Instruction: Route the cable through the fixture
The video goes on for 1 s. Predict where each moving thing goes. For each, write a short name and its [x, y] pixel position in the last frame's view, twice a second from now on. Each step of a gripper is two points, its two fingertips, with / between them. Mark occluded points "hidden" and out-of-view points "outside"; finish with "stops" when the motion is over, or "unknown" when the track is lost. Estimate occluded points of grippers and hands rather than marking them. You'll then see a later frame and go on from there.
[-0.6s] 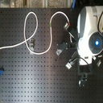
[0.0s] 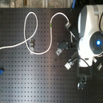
robot's right gripper: [78, 48]/[78, 46] [79, 45]/[79, 44] [79, 44]/[79, 43]

